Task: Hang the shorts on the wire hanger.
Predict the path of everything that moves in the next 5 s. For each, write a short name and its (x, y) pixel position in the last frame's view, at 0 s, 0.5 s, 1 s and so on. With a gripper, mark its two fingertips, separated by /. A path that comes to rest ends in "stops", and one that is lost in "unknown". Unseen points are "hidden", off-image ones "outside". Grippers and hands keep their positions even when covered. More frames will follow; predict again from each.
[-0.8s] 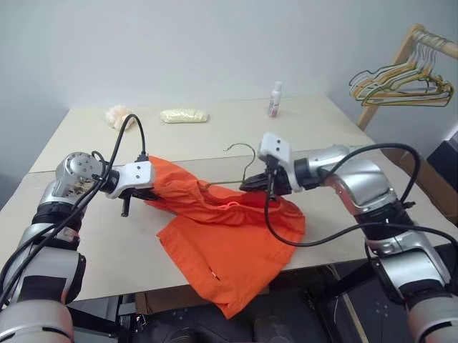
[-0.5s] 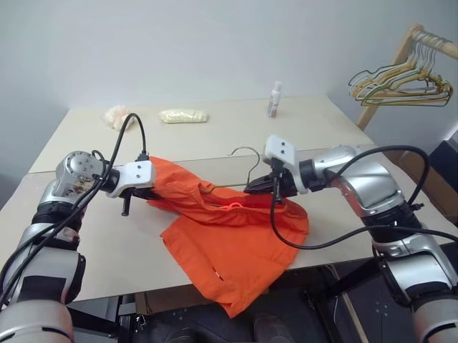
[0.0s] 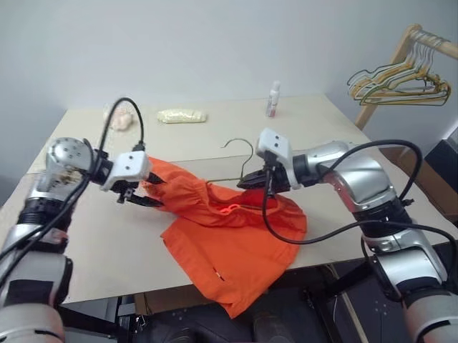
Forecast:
orange shorts: (228, 230) (229, 225) (231, 222) (234, 222) (234, 222) (233, 222) (232, 222) (270, 215) (348, 202) (415, 199) (424, 209)
olive wire hanger: (235, 186) (235, 174) (238, 171) (238, 172) (238, 173) (244, 172) (250, 171) (320, 163) (388, 156) hidden hidden
left gripper: (165, 182)/(164, 205) (205, 170)/(198, 202) (199, 179)/(198, 188) (197, 180)/(195, 185) (196, 184)/(195, 188) (200, 182)/(199, 186) (204, 177)/(203, 182) (221, 141)/(229, 156) (238, 104)/(254, 130) stops
right gripper: (240, 180)/(236, 186) (239, 167)/(236, 174) (241, 165)/(238, 171) (273, 144)/(265, 161) (288, 173)/(281, 196) (288, 190)/(283, 207) (286, 201)/(282, 210) (322, 212)/(319, 217) (392, 205)/(390, 209) (442, 183)/(441, 187) outside

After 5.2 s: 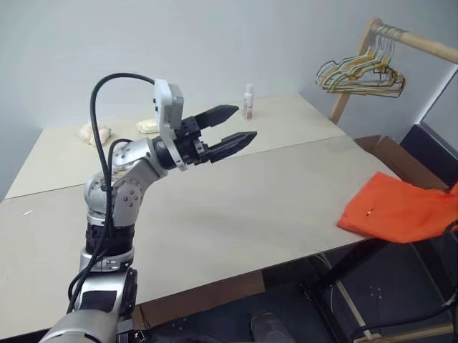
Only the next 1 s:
orange shorts: (426, 212) (428, 222) (414, 218)
left gripper: (239, 108)/(258, 133) (236, 109)/(255, 134) (217, 118)/(237, 141)

